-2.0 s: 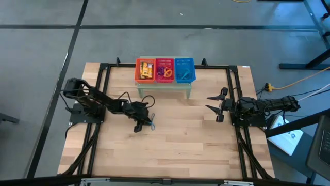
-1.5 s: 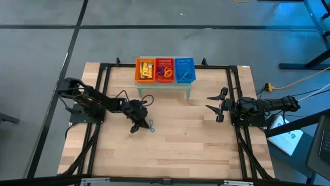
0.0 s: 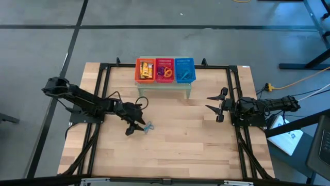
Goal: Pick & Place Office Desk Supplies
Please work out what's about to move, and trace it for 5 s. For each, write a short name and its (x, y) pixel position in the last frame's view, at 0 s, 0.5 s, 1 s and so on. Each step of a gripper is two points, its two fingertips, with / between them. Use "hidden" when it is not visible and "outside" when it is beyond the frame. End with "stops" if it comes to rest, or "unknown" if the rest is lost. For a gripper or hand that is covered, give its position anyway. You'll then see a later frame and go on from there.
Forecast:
blue paper clip: (148, 127) (148, 127) (148, 127) (149, 125) (156, 116) (164, 104) (174, 87) (183, 72) (183, 73) (183, 76) (183, 76)
robot's left gripper: (146, 126)/(144, 131) (146, 128)/(145, 134) (145, 130)/(144, 133) (143, 133)/(143, 133) (148, 128)/(148, 128) (165, 103)/(165, 103) (173, 80)/(173, 80) (183, 74)/(183, 74) (184, 70)/(184, 71) (182, 65)/(182, 70) (149, 65)/(151, 71)

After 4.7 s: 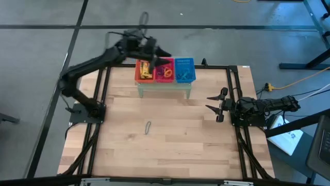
robot's left gripper: (174, 58)/(174, 64) (137, 77)/(139, 82) (136, 101)/(138, 106) (139, 112)/(142, 116) (150, 117)/(153, 121) (149, 125)/(152, 129) (145, 121)/(149, 125) (147, 121)/(151, 124) (144, 123)/(147, 126) (142, 124)/(144, 128) (138, 123)/(140, 127)

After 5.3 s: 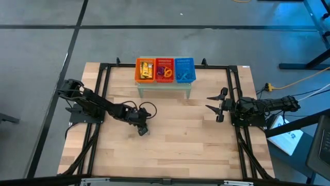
blue paper clip: (147, 129) (147, 129) (148, 128) (150, 123) (150, 107) (158, 81) (172, 66) (183, 61) stops
robot's left gripper: (139, 122)/(141, 126) (139, 123)/(140, 125) (142, 126)/(142, 126) (148, 122)/(148, 122) (154, 105)/(154, 105) (158, 74)/(158, 74) (177, 59)/(177, 59) (188, 59)/(188, 59) (188, 60)/(189, 62) (185, 52)/(185, 56) (177, 49)/(177, 54)

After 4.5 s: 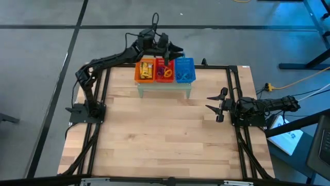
blue paper clip: (183, 58) (183, 60) (183, 61) (184, 63) (185, 69) (186, 74) stops
robot's left gripper: (185, 52)/(185, 56) (177, 49)/(177, 54) (186, 58)/(187, 60) (187, 56)/(187, 58) (159, 44)/(158, 48) (130, 55)/(130, 59) (110, 56)/(110, 60) (103, 69)/(104, 72) (109, 75)/(110, 78) (121, 82)/(123, 84) (124, 84)/(126, 86)

